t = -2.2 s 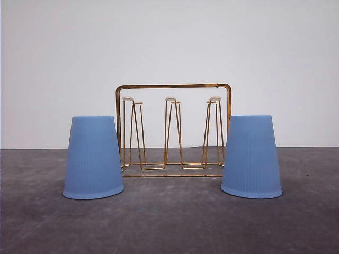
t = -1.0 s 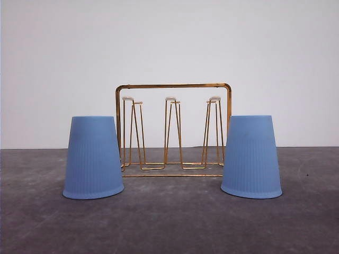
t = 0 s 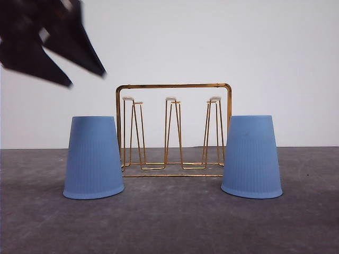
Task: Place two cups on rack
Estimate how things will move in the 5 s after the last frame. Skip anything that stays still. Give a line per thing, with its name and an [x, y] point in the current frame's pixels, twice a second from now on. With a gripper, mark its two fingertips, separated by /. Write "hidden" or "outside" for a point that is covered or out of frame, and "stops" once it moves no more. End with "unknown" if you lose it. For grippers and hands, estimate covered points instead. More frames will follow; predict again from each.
blue ribbed cup: [94, 158] [94, 158] [94, 120] [103, 68] [120, 85] [127, 120] [127, 125] stops
blue ribbed cup: [252, 157] [252, 157] [252, 157] [252, 157] [252, 157] [252, 157] [252, 157] [252, 157] [253, 155] [260, 128] [232, 32]
robot's left gripper: [85, 84]/[107, 75] [102, 150]/[125, 146] [101, 120]/[113, 116] [112, 44]/[123, 39] [130, 87]/[142, 84] [126, 116]/[149, 110] [102, 74]/[120, 64] [21, 101]/[44, 88] [14, 86]/[38, 71] stops
robot's right gripper: outside outside outside outside outside outside outside [286, 62]/[312, 77] [230, 134]/[254, 141] [243, 113]/[258, 119] [216, 18]/[229, 25]

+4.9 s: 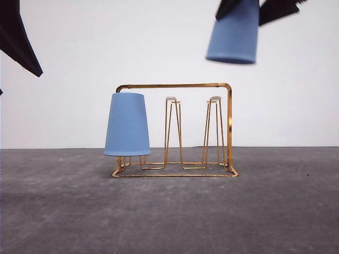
blue ribbed cup: [235, 30] [222, 77] [217, 125] stops
robot's left gripper: [14, 86]/[38, 71] [11, 86]/[36, 72] [10, 86]/[35, 73] [9, 87]/[34, 74] [9, 87]/[33, 75] [22, 81]/[22, 81] [19, 76]/[19, 76] outside outside stops
robot's right gripper: [221, 21]/[235, 29] [203, 91]/[219, 96] [209, 113]/[234, 121] [253, 70]/[280, 81] [280, 105]/[309, 122] [286, 100]/[288, 101] [281, 90]/[283, 91] [281, 90]/[283, 91] [281, 89]/[283, 90] [295, 82]/[297, 83] outside

